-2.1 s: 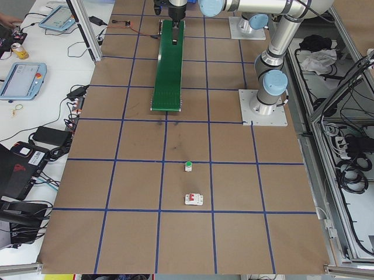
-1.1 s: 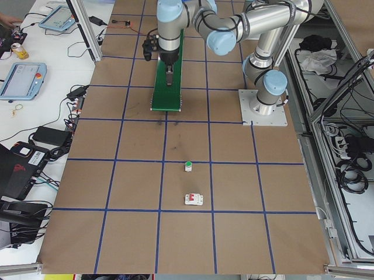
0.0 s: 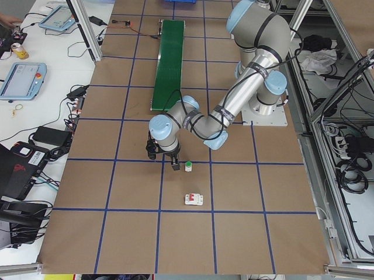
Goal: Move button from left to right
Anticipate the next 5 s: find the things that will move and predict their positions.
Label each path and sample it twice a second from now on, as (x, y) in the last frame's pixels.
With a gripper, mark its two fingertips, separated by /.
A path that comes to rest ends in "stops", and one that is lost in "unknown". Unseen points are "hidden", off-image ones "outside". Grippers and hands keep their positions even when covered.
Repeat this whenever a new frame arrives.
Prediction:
green push button with white base: (188, 166) (188, 166) (188, 166) (188, 166) (185, 157) (180, 140) (169, 116) (160, 97) (160, 97) (162, 97) (163, 98)
black robot gripper: (176, 170)/(176, 165) (182, 174)/(182, 169) (184, 175)/(183, 170) (185, 176)/(185, 170) (182, 166)/(182, 161) (177, 147)/(177, 143) (166, 122)/(166, 118) (157, 103)/(157, 99) (157, 103)/(157, 99) (159, 103)/(159, 99) (162, 104)/(162, 100)

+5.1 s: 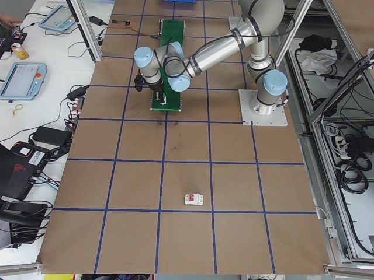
green push button with white base: (163, 99) (164, 95) (164, 88) (165, 80) (165, 74) (166, 68) (167, 63) (167, 58) (168, 53) (168, 47) (169, 41)
black robot gripper: (162, 104)/(162, 100) (163, 99)/(162, 95) (171, 84)/(170, 80) (180, 66)/(180, 62) (183, 63)/(183, 59) stops

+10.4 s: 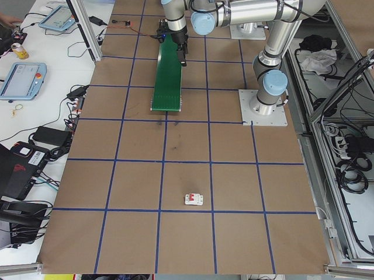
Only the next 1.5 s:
black robot gripper: (184, 66)/(183, 62) (181, 63)/(181, 59) (178, 60)/(178, 56) (176, 57)/(176, 54)

